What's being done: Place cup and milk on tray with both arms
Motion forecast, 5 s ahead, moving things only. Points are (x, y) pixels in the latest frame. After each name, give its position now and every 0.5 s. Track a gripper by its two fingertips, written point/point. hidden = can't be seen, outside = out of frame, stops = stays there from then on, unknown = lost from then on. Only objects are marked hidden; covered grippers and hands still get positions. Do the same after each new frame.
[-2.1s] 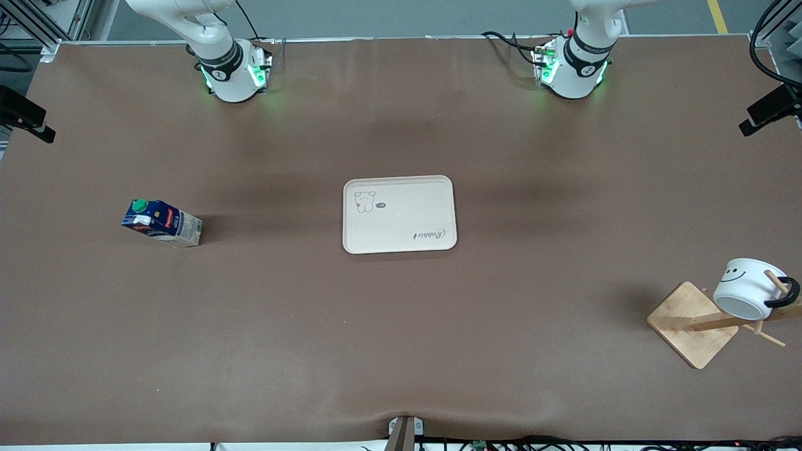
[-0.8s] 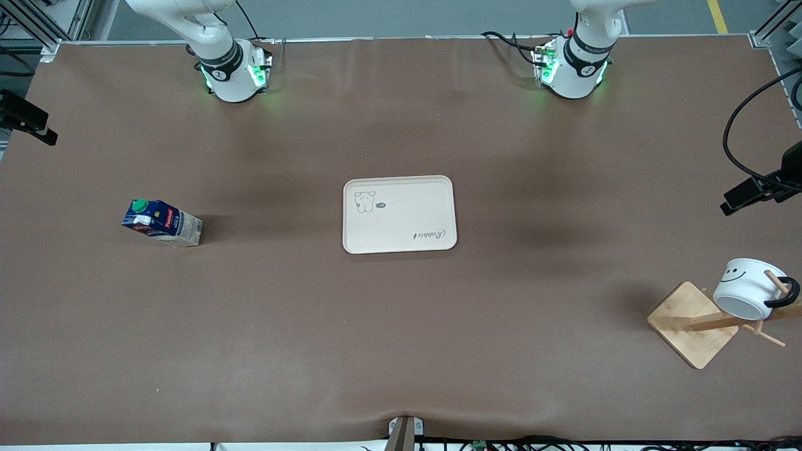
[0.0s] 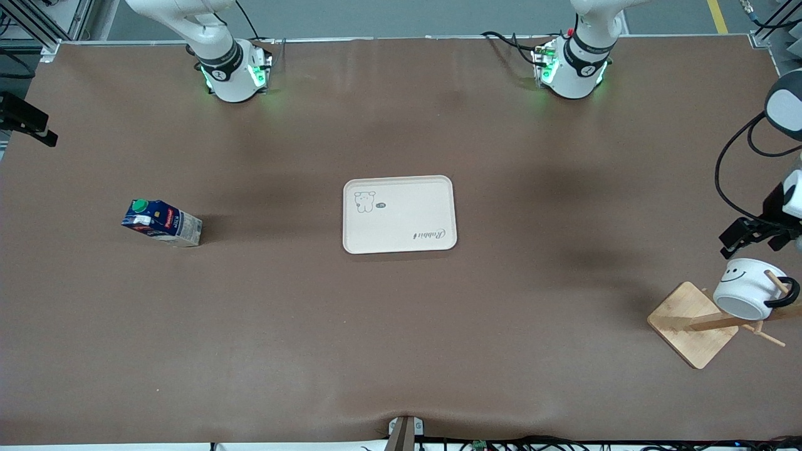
white smiley mug: (752, 289) (752, 289) (751, 291) (751, 293) (747, 299) (694, 286) (601, 255) (497, 230) hidden hidden hidden
robot's left gripper: (728, 256)/(772, 248) (736, 255)/(775, 256) (727, 264)/(767, 268) (724, 273)/(747, 277) (715, 280)/(719, 281) (673, 260)/(677, 261) (589, 236)/(592, 236) (470, 213)/(473, 212) (401, 195)/(403, 193) (398, 185)/(400, 184) (413, 188)/(415, 186)
robot's right gripper: outside/(54, 142) outside/(54, 142) outside/(53, 142) outside/(51, 142) outside/(51, 142) outside/(49, 142) outside/(53, 147) (29, 174)/(79, 175) (32, 178)/(82, 179) (66, 205)/(109, 207) (113, 214)/(150, 216)

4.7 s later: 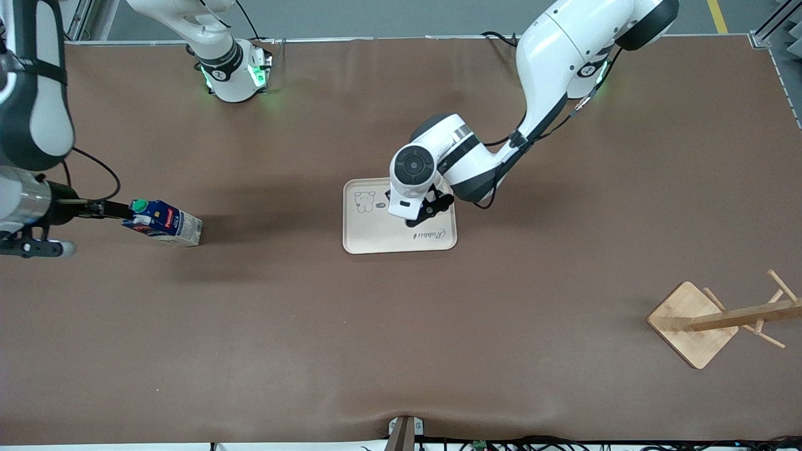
blue and white milk carton: (163, 222) (163, 222) (163, 222) (169, 217) (205, 215) (268, 211) (331, 207) (368, 204) stops
robot's left gripper: (408, 188)/(410, 186) (416, 190)/(422, 187) (435, 217)/(462, 201) (548, 240)/(587, 225) (638, 226)/(685, 214) (691, 186)/(748, 176) (692, 149)/(747, 140) (686, 143)/(741, 136) (680, 144)/(733, 137) stops
robot's right gripper: (90, 213)/(130, 215) (120, 215)/(156, 216) (131, 213)/(161, 213) (141, 208)/(163, 208) (175, 209)/(200, 204) (275, 197)/(299, 193) (338, 196)/(361, 191) (352, 200)/(374, 195) (345, 203)/(380, 195) (347, 205)/(383, 197) (351, 202)/(389, 196)

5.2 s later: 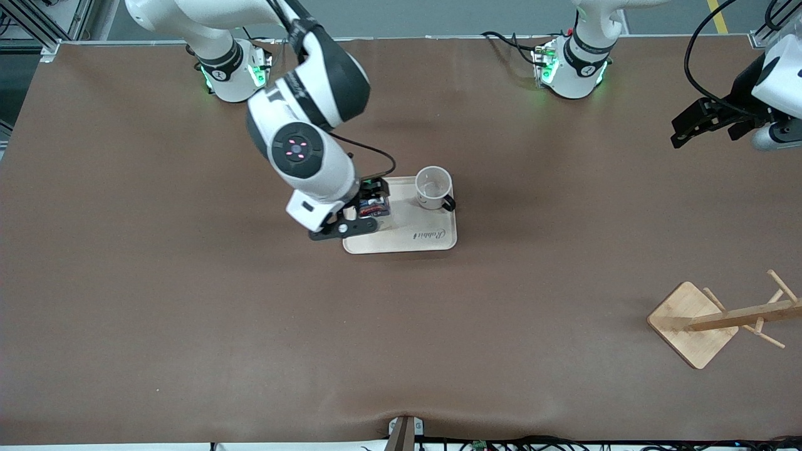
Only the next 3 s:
robot's right gripper: (336, 204)/(376, 197) (230, 205)/(275, 205) (102, 180)/(150, 185) (36, 161)/(87, 165) outside/(48, 139) stops

